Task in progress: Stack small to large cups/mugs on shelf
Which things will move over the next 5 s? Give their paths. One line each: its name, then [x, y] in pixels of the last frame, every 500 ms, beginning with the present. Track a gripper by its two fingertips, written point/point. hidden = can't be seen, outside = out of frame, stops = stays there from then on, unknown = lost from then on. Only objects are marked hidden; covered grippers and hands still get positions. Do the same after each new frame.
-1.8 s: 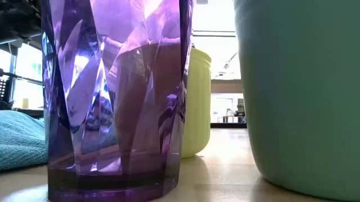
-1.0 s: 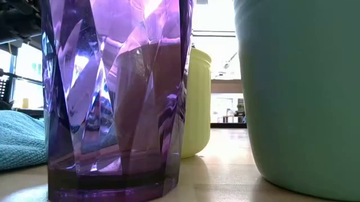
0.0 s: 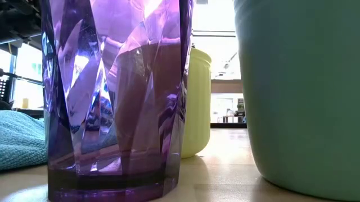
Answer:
robot's left gripper: [90, 14]/[83, 3] [90, 14]/[83, 3] [90, 14]/[83, 3] [91, 15]/[82, 0] [89, 15]/outside [92, 41]/[86, 24] [92, 47]/[86, 30] [95, 49]/[91, 33] [88, 34]/[80, 15] [89, 37]/[82, 18] [88, 47]/[81, 30]
robot's right gripper: [282, 77]/[276, 79] [282, 77]/[276, 79] [280, 77]/[275, 80] [280, 78]/[275, 80] [279, 73]/[275, 80] [277, 67]/[275, 76] [275, 75]/[274, 85] [268, 59]/[267, 68] outside outside outside

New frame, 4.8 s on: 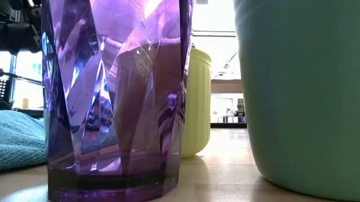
purple faceted tumbler: [115, 87] [115, 87] [115, 87] [115, 87] [113, 83] [101, 62] [89, 41] [101, 22] [147, 7] [172, 21] [176, 31]
robot's left gripper: [88, 47]/[82, 29] [88, 47]/[81, 30] [87, 47]/[79, 29] [86, 46]/[77, 29] [86, 49]/[79, 32] [87, 52]/[79, 35] [87, 52]/[79, 35] [87, 52]/[79, 35] [87, 52]/[79, 35] [88, 53]/[81, 36] [89, 53]/[83, 36]
robot's right gripper: outside outside outside outside outside/[139, 16] [133, 8]/[134, 20] [132, 17]/[132, 18] outside outside [178, 13]/[178, 13] [181, 32]/[181, 32]

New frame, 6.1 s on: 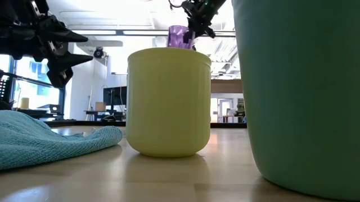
purple faceted tumbler: [179, 47] [198, 45] [204, 46] [217, 48] [237, 48] [251, 50] [252, 52] [250, 55] stops
robot's left gripper: [92, 59]/[88, 43] [93, 64]/[90, 49] [94, 65]/[90, 49] stops
robot's right gripper: [186, 48]/[186, 48] [207, 42]/[207, 42] [201, 45]/[201, 45] [228, 46]/[228, 46] [240, 42]/[240, 42] [254, 51]/[254, 51] [250, 55]/[250, 55] [251, 55]/[251, 55] [250, 55]/[251, 56] [249, 54]/[251, 55] [247, 56]/[249, 57]

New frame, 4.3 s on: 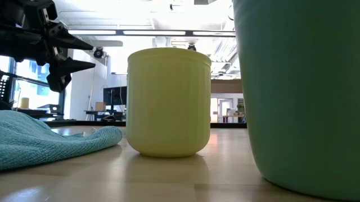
robot's right gripper: [250, 55]/[251, 56] [248, 55]/[250, 56] [243, 55]/[247, 57] [245, 47]/[250, 50] [256, 11]/[259, 18] outside outside outside outside outside [290, 12]/[293, 30]

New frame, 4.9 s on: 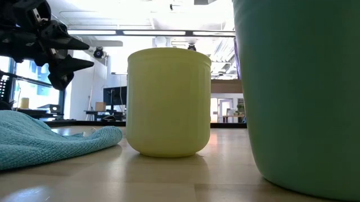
green cup: [312, 87] [312, 87] [312, 87] [307, 86] [293, 85] [298, 85] [299, 46] [243, 23] [199, 13] [198, 18] [209, 28]
robot's right gripper: [289, 9]/[291, 28] [287, 12]/[297, 30] [292, 40]/[305, 56] [271, 54]/[277, 59] [274, 53]/[278, 57] [290, 76]/[291, 77] [296, 49]/[296, 49] outside [209, 11]/[209, 11] [207, 17]/[207, 17] [216, 33]/[216, 33]

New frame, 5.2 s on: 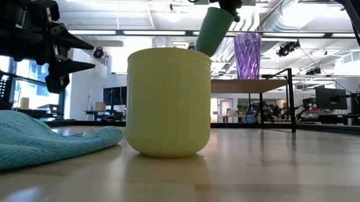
green cup: [214, 32] [213, 32] [214, 47] [214, 51] [215, 53] [213, 60] stops
robot's left gripper: [95, 66]/[94, 50] [96, 66]/[96, 51] [96, 66]/[96, 51] [97, 69]/[97, 53] [97, 72]/[98, 58] stops
robot's right gripper: [217, 37]/[217, 37] [215, 36]/[215, 36] [214, 52]/[214, 52] [217, 52]/[217, 52] [213, 55]/[213, 55] [214, 61]/[214, 61] stops

